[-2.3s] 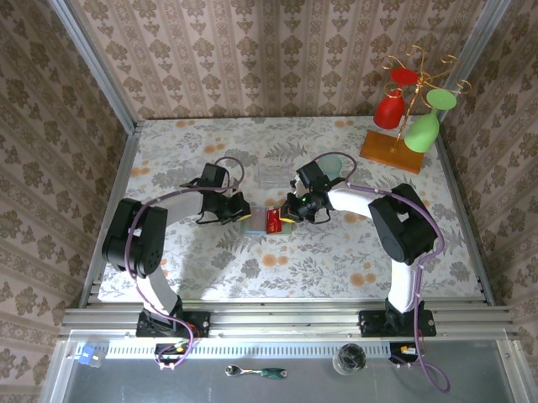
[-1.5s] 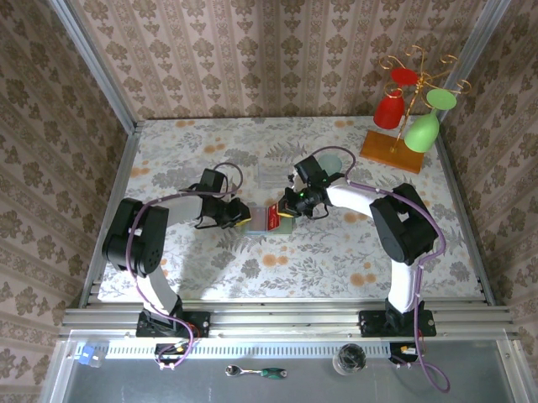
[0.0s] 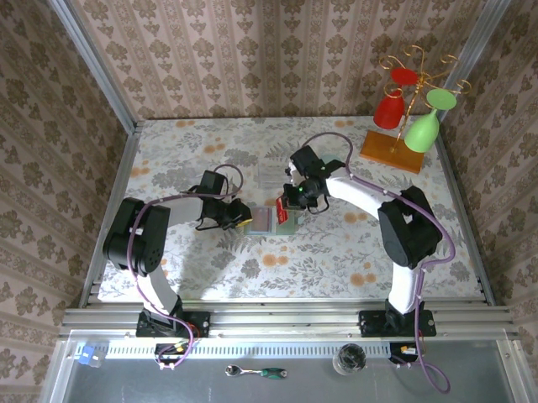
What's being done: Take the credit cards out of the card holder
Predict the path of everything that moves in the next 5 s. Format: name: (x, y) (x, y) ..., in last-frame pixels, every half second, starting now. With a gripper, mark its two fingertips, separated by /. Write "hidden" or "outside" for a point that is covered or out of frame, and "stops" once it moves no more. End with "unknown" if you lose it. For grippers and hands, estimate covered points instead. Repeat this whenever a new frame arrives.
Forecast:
red credit card: (282, 209) (292, 193) (280, 170) (275, 165) (277, 175) (277, 184) stops
robot's right gripper: (285, 207)/(285, 207) (294, 192)/(294, 192) (281, 168)/(281, 168) (276, 163)/(276, 163) (279, 173)/(279, 173) (279, 182)/(279, 182) (279, 186)/(280, 181) (279, 174)/(280, 169) (278, 174)/(278, 172) stops

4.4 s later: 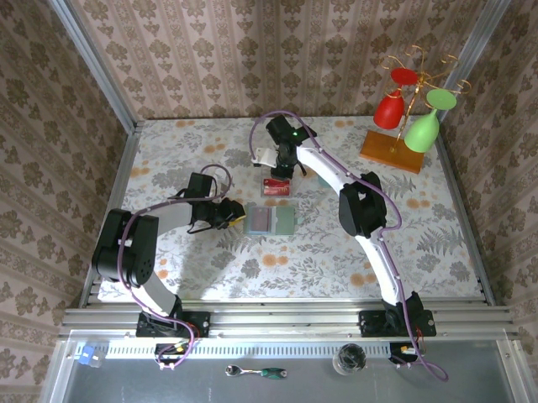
robot's right gripper: (277, 176)/(278, 171) (276, 176)/(278, 170) (272, 186)/(277, 184) (263, 197)/(268, 199) (254, 203)/(263, 207) (256, 212)/(262, 215) (257, 216)/(264, 219) (259, 216)/(266, 219) (262, 218)/(268, 220) (266, 219)/(272, 221) (268, 221)/(273, 222)

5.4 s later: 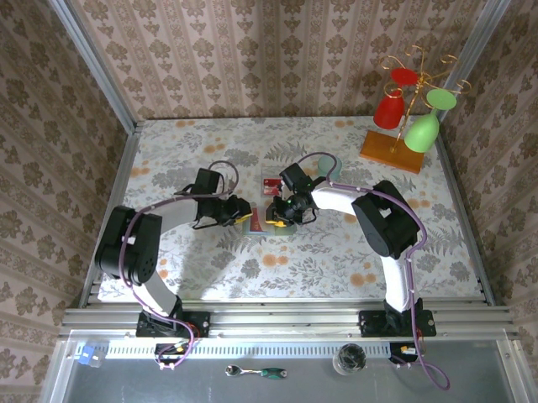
robot's left gripper: (247, 216)/(252, 213) (255, 219)/(260, 215) (257, 220)/(261, 217) (259, 216)/(263, 213) (269, 214)/(273, 211) (275, 216)/(281, 213) (279, 209)/(287, 204) (267, 210)/(273, 206) (249, 213)/(254, 209) (248, 218)/(251, 215) (246, 221)/(248, 219)
robot's right gripper: (268, 221)/(273, 223) (268, 221)/(273, 223) (268, 221)/(273, 223) (270, 217)/(275, 219) (280, 210)/(285, 212) (289, 210)/(294, 212) (289, 208)/(294, 211) (285, 210)/(291, 212) (274, 212)/(279, 215) (268, 213)/(273, 216) (263, 215)/(268, 218)

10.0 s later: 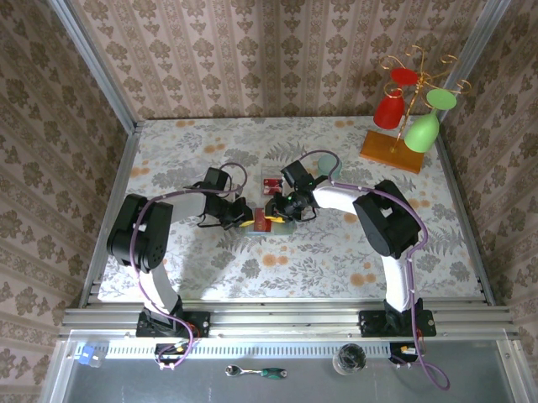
red credit card: (262, 220) (263, 220) (263, 220) (262, 219) (262, 219) (263, 219) (267, 218) (271, 219) (275, 215) (285, 205) (292, 194)
robot's left gripper: (253, 221)/(253, 221) (253, 221)/(253, 220) (253, 221)/(253, 221) (253, 221)/(253, 221) (253, 221)/(253, 221) (253, 221)/(253, 221) (253, 221)/(253, 221) (253, 221)/(253, 220) (253, 220)/(254, 219) (248, 212)/(250, 211) (246, 208)/(247, 207)
robot's right gripper: (266, 216)/(271, 218) (268, 216)/(272, 218) (269, 217)/(274, 219) (267, 216)/(271, 218) (268, 217)/(271, 219) (269, 216)/(270, 217) (275, 216)/(276, 217) (277, 214)/(277, 215) (279, 211)/(279, 211) (292, 203)/(292, 203) (294, 192)/(294, 192)

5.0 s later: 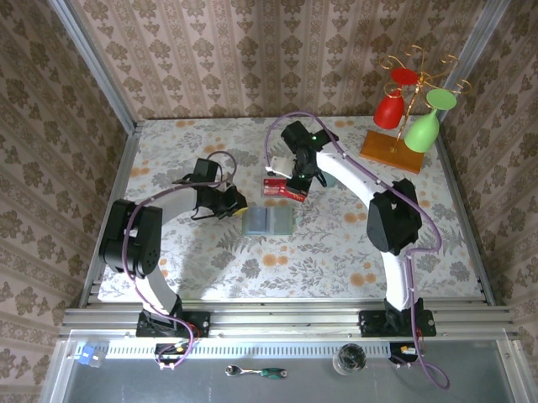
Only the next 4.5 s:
red credit card: (293, 193) (283, 181) (280, 179) (277, 181) (276, 182) stops
robot's right gripper: (293, 190)/(293, 190) (282, 174)/(282, 174) (279, 174)/(279, 174) (276, 174)/(276, 174) (275, 174)/(276, 172) (276, 176)/(278, 173) (269, 189)/(273, 186) (267, 204)/(271, 203) (257, 211)/(264, 213) (255, 214)/(262, 217)

